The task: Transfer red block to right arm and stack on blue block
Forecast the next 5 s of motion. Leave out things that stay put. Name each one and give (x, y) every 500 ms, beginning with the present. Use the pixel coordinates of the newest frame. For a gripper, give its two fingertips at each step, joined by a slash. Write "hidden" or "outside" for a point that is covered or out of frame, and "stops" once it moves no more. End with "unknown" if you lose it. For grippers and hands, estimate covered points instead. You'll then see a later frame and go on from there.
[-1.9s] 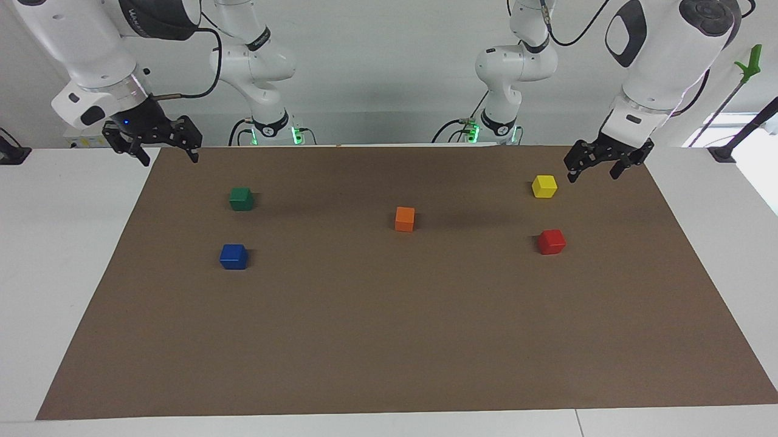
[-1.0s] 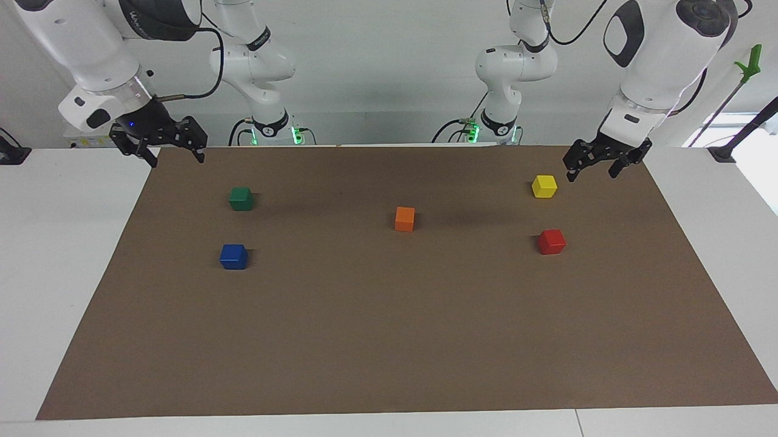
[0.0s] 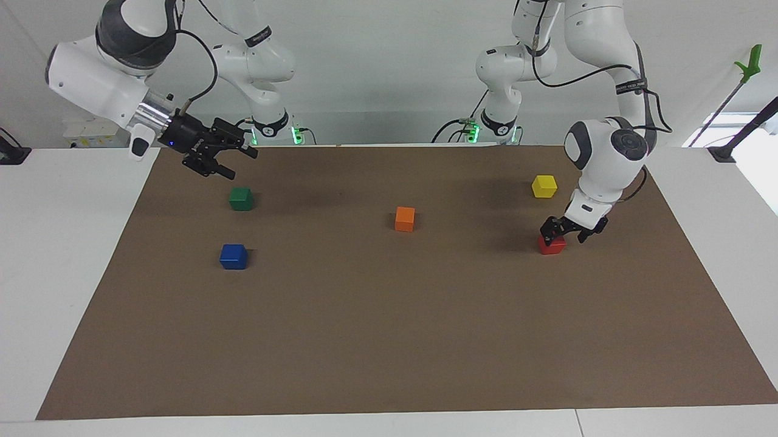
red block: (552, 242) (552, 242) (558, 240) (527, 199) (455, 158) (405, 133) (395, 133) stops
robot's left gripper: (548, 242)/(579, 239) (542, 241)/(573, 238) (549, 240)/(565, 237) (531, 197)/(544, 190) (439, 145)/(444, 131) (406, 150)/(401, 134) (401, 149)/(394, 132) (392, 141)/(387, 125) (395, 144)/(390, 127) (397, 145)/(391, 126) (442, 157)/(433, 131)
robot's right gripper: (235, 176)/(256, 156) (256, 197)/(264, 171) (307, 193)/(301, 164) (361, 175)/(339, 149) (386, 152)/(357, 131) (394, 147)/(362, 133) (402, 142)/(369, 128) (409, 139)/(376, 125) (408, 139)/(389, 131) stops

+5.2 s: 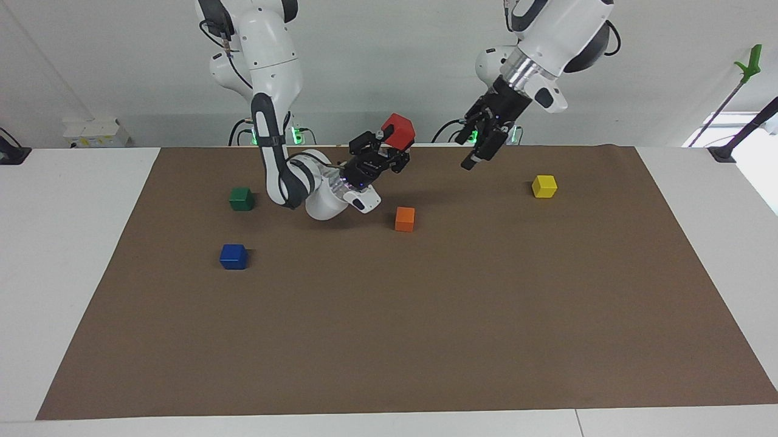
red block: (397, 132) (374, 124) (344, 112) (305, 104) (279, 115) (250, 144) (230, 198) (225, 228) (224, 245) stops
robot's left gripper: (484, 174)/(478, 152) (533, 201)/(551, 184) (560, 196)/(595, 185) (572, 199)/(606, 188) (563, 186)/(602, 179) (568, 172)/(608, 167) (567, 172)/(607, 167) (570, 172)/(611, 166) (574, 172)/(611, 167) (567, 171)/(606, 167) (565, 173)/(605, 169)
robot's right gripper: (412, 135)/(393, 125) (391, 132)/(374, 120) (362, 119)/(349, 104) (317, 118)/(317, 101) (266, 133)/(280, 122) (232, 174)/(254, 171) (217, 213)/(239, 213) (212, 239)/(234, 239) (213, 254)/(234, 255) stops

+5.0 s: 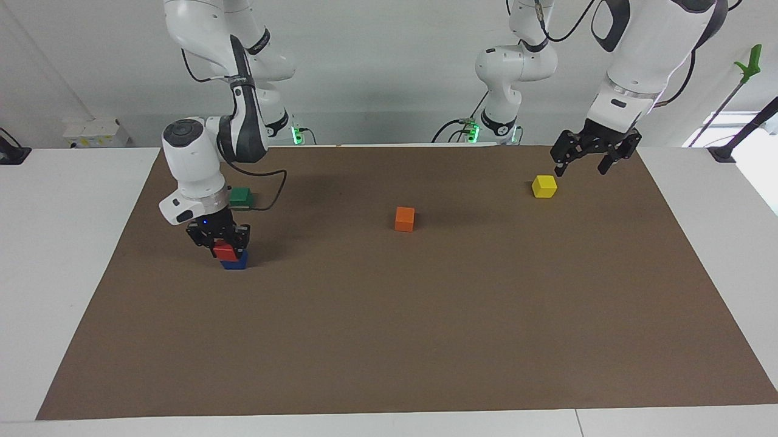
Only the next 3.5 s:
robot's right gripper: (219, 255)/(239, 257) (219, 255)/(240, 256) (211, 252)/(246, 254) (198, 238)/(236, 238) (180, 202)/(222, 199) (156, 161)/(202, 158) (142, 154)/(187, 151) (142, 156)/(187, 153)

